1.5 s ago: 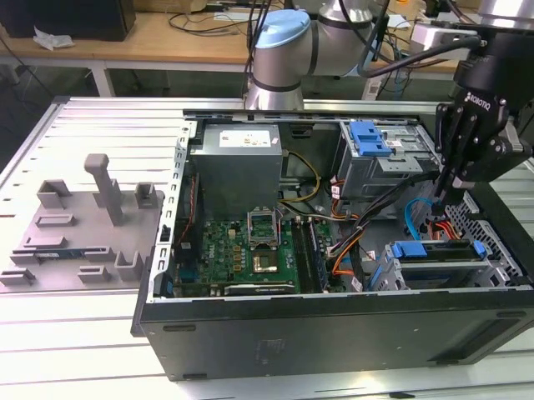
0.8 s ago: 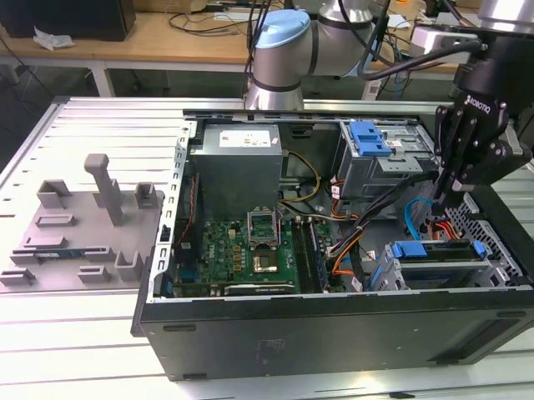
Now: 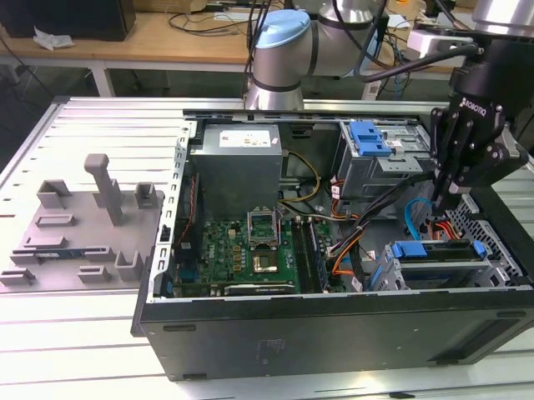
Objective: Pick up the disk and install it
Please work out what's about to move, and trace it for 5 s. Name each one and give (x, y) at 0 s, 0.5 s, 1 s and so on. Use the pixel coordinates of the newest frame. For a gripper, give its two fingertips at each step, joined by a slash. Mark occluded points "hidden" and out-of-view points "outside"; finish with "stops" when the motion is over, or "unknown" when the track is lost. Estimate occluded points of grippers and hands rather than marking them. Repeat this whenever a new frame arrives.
gripper: (440, 201)/(446, 207) (439, 203)/(445, 210) (438, 204)/(444, 210) (437, 203)/(443, 210) (437, 203)/(443, 210) (437, 203)/(443, 209) (439, 205)/(441, 208) (439, 205)/(442, 208) (440, 208)/(442, 211) (440, 210)/(443, 213) (442, 213)/(445, 217)

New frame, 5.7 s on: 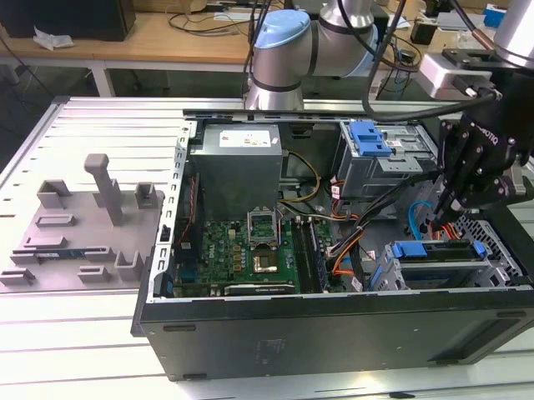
gripper: (444, 214)/(446, 218) (446, 218)/(449, 222) (448, 222)/(450, 226) (448, 224)/(450, 228) (447, 227)/(450, 232) stops

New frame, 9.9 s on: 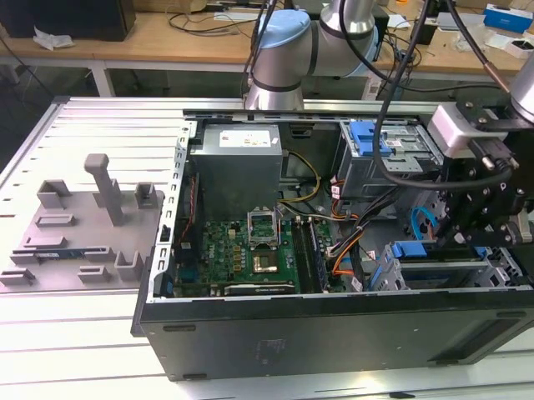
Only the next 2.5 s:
gripper: (444, 234)/(449, 244) (451, 224)/(457, 234) (456, 218)/(461, 228) (456, 218)/(462, 228) (456, 218)/(461, 227) (459, 222)/(459, 223)

